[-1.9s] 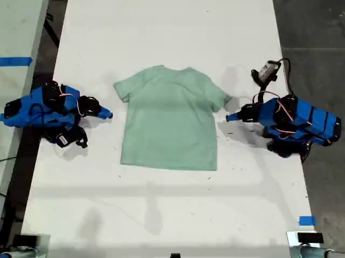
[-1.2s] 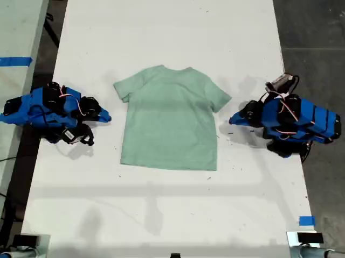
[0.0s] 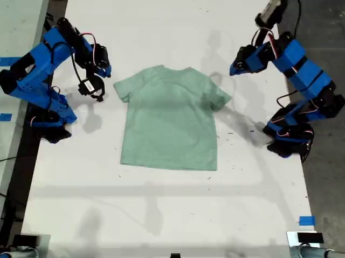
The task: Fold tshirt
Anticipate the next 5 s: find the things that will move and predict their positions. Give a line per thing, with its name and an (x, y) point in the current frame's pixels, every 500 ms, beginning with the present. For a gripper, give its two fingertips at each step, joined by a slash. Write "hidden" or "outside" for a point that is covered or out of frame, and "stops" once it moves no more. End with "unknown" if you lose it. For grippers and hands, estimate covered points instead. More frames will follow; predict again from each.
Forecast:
left gripper: (110, 75)/(107, 76) (109, 75)/(105, 76) (108, 75)/(105, 76) (108, 75)/(105, 76) (108, 75)/(105, 76) (109, 75)/(105, 76) (109, 76)/(106, 77) (110, 77)/(106, 78) (111, 78)/(107, 79) (127, 80)/(107, 79) (133, 80)/(112, 81)
right gripper: (230, 74)/(232, 75) (220, 77)/(235, 80) (218, 91)/(235, 94) (218, 98)/(230, 100) (224, 98)/(227, 100) (218, 95)/(221, 96) (196, 85)/(199, 86) (179, 87)/(190, 89) (162, 90)/(181, 91) (177, 88)/(195, 90) (184, 91)/(202, 93)

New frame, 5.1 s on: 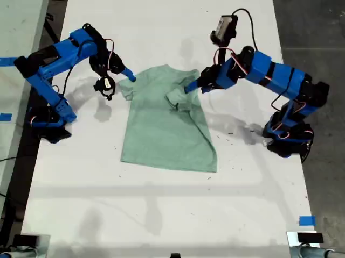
mint green t-shirt: (167, 119) (167, 119) (161, 114) (158, 112) (158, 113) (159, 113) stops
left gripper: (134, 80)/(113, 81) (136, 88)/(119, 90) (127, 88)/(124, 89) (126, 85)/(124, 86) (146, 83)/(143, 84) (163, 87)/(150, 87) (159, 96)/(138, 94) (141, 104)/(120, 102) (137, 111)/(117, 107) (135, 113)/(115, 109) (134, 113)/(114, 109)
right gripper: (185, 91)/(203, 93) (192, 91)/(209, 94) (196, 93)/(213, 95) (198, 94)/(214, 96) (202, 94)/(218, 97) (206, 94)/(222, 98) (205, 103)/(222, 105) (202, 117)/(219, 116) (194, 129)/(210, 126) (196, 134)/(206, 132) (201, 134)/(204, 134)

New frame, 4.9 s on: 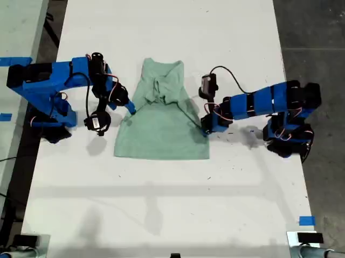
mint green t-shirt: (162, 113) (161, 113) (159, 113) (158, 113) (158, 113) (158, 113) (154, 113) (153, 112) (158, 112) stops
left gripper: (134, 113)/(114, 109) (134, 113)/(114, 109) (134, 113)/(114, 109) (134, 114)/(115, 110) (134, 116)/(115, 112) (130, 125)/(115, 122) (125, 125)/(121, 125) (125, 116)/(122, 116) (151, 122)/(148, 122) (164, 126)/(146, 124) (154, 120)/(133, 118)
right gripper: (204, 134)/(206, 134) (189, 132)/(192, 132) (177, 134)/(179, 134) (173, 132)/(183, 131) (172, 126)/(190, 125) (173, 127)/(191, 125) (174, 127)/(191, 126) (175, 128)/(192, 126) (175, 127)/(192, 125) (177, 126)/(194, 125) (179, 128)/(196, 127)

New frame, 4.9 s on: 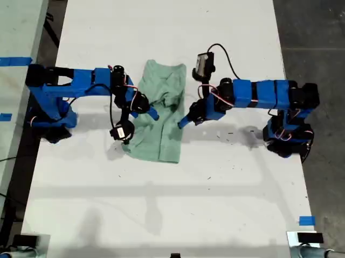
mint green t-shirt: (157, 112) (157, 112) (158, 112) (158, 111) (158, 111) (159, 124) (159, 135) (161, 117) (160, 107) (157, 97) (155, 93)
left gripper: (157, 119)/(136, 117) (142, 127)/(122, 125) (138, 135)/(122, 133) (142, 141)/(132, 140) (142, 145)/(138, 144) (144, 153)/(142, 153) (144, 159)/(141, 160) (151, 112)/(149, 112) (156, 101)/(146, 99) (153, 81)/(135, 78) (134, 89)/(124, 88)
right gripper: (178, 127)/(196, 125) (179, 134)/(197, 132) (176, 141)/(190, 139) (171, 148)/(179, 146) (170, 152)/(173, 151) (176, 163)/(178, 163) (176, 168)/(179, 169) (173, 116)/(176, 117) (177, 103)/(185, 102) (179, 94)/(196, 92) (199, 100)/(209, 100)

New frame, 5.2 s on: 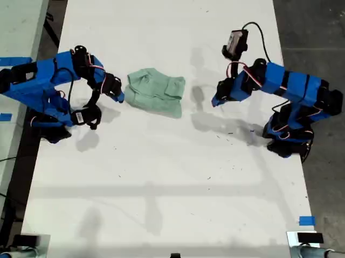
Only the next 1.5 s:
left gripper: (122, 101)/(120, 102) (106, 123)/(103, 124) (108, 122)/(106, 124) (114, 125)/(112, 127)
right gripper: (212, 105)/(215, 106) (226, 126)/(229, 127) (228, 131)/(230, 133) (226, 125)/(226, 127)

